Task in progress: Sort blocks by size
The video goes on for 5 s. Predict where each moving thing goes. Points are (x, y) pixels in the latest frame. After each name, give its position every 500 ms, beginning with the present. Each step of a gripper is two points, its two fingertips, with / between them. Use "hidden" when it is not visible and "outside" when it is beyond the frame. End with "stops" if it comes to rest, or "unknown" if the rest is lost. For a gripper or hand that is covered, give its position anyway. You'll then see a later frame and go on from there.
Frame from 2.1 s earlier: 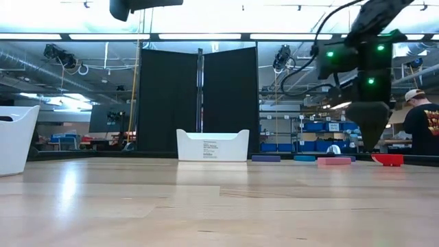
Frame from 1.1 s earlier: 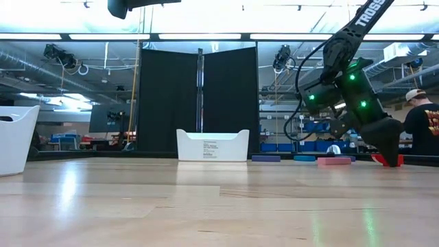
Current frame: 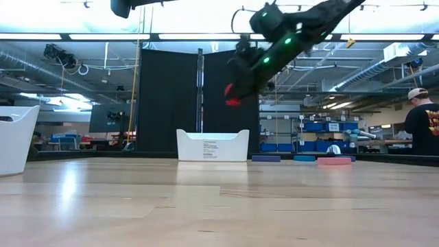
robot's left gripper: outside outside (183, 5)/outside (232, 61)/(254, 34) (321, 92)/(356, 75) (395, 146)/outside (427, 166)/outside outside outside outside (285, 104)/(296, 100)
robot's right gripper: (227, 99)/(232, 100) (214, 100)/(228, 102) (257, 50)/(264, 58) (306, 55)/(306, 62) (320, 3)/(316, 13) outside outside outside outside outside outside

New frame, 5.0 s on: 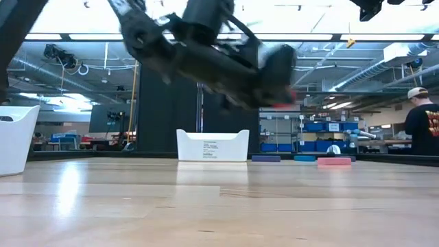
small red block: (284, 98) (225, 73) hidden hidden hidden hidden hidden hidden hidden hidden hidden
robot's left gripper: (285, 104)/(296, 100) (226, 77)/(233, 73) (208, 108)/(215, 106) (207, 131)/(221, 128) (214, 94)/(227, 84) (203, 81)/(211, 69) (204, 80)/(212, 68) (205, 74)/(212, 61) (194, 39)/(199, 23) (197, 43)/(203, 28) (225, 80)/(232, 67)
robot's right gripper: outside outside/(319, 6) (300, 31)/(304, 34) (285, 69)/(290, 73) (362, 80)/(343, 93) outside outside (403, 158)/(387, 155) (235, 88)/(239, 87) (223, 94)/(233, 97) (259, 33)/(266, 39)

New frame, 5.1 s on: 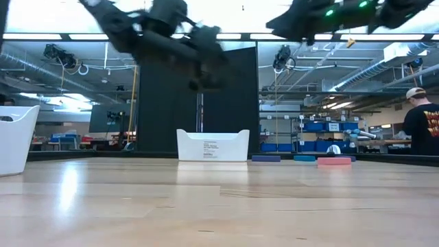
long pink block: (334, 161) (334, 161) (334, 161) (334, 161) (313, 142) (284, 117) (194, 79) hidden hidden hidden hidden
robot's left gripper: (235, 84)/(243, 73) (304, 120)/(320, 117) (324, 152)/(343, 152) (324, 164)/(339, 166) (332, 168)/(339, 169) (327, 127)/(333, 127) (201, 74)/(200, 70) outside outside (81, 36)/(37, 7) outside
robot's right gripper: (265, 27)/(271, 34) outside/(291, 10) outside/(289, 9) outside/(289, 5) outside/(289, 4) outside outside (261, 40)/(265, 48) (273, 62)/(274, 68) (276, 108)/(282, 107) (274, 148)/(279, 145)

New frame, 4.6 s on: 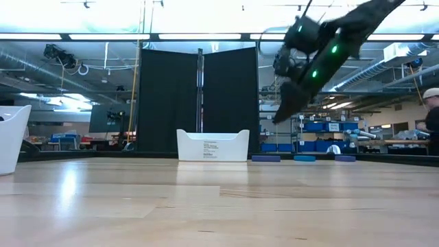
long purple block: (266, 158) (266, 158) (265, 158) (250, 145) (180, 106) (30, 29) hidden hidden hidden hidden hidden
robot's left gripper: (117, 0)/outside outside outside outside outside outside outside outside (210, 15)/outside (275, 89)/(287, 82) (302, 116)/(316, 112)
robot's right gripper: (274, 124)/(280, 121) (271, 152)/(275, 149) (268, 167)/(270, 165) (278, 161)/(280, 160) (183, 93)/(186, 98) (27, 22)/(40, 36) outside (59, 3)/(84, 24) outside/(268, 0) outside outside

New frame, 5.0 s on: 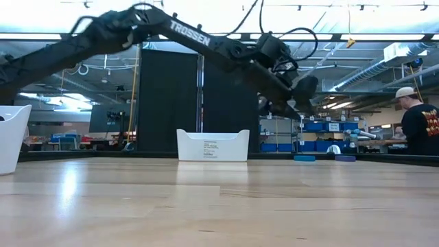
robot's left gripper: (302, 116)/(316, 112) (301, 133)/(314, 129) (290, 134)/(302, 128) (289, 78)/(294, 70) (261, 12)/(261, 2) (234, 1)/outside outside (213, 22)/(214, 14) (200, 37)/(202, 28) (201, 27)/(202, 16) (201, 28)/(202, 17)
robot's right gripper: outside outside (323, 33)/(331, 34) (293, 63)/(294, 64) (275, 127)/(276, 127) (305, 132)/(305, 132) (334, 142)/(334, 142) (334, 143)/(334, 143) (304, 137)/(304, 137) (304, 152)/(304, 152) (305, 157)/(305, 157)

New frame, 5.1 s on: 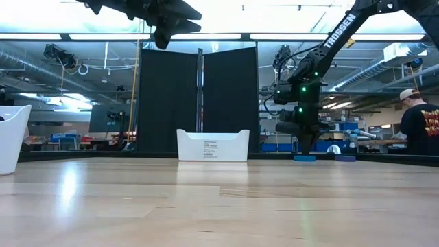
long blue block: (305, 158) (296, 159) (279, 161) (259, 162) (240, 163) (240, 163) (240, 163) (221, 152) (138, 93) hidden hidden
robot's left gripper: (201, 28)/(202, 17) (201, 28)/(202, 17) (202, 28)/(202, 18) (203, 35)/(205, 25) (205, 91)/(207, 89) (232, 144)/(230, 153) (244, 161)/(240, 170) (233, 173)/(232, 175) (211, 122)/(209, 120) outside outside
robot's right gripper: (306, 159)/(306, 159) (299, 162)/(299, 162) (283, 164)/(283, 164) (241, 152)/(241, 152) (229, 62)/(230, 63) (258, 34)/(258, 35) (265, 31)/(265, 33) (264, 30)/(265, 32) (267, 20)/(267, 22) stops

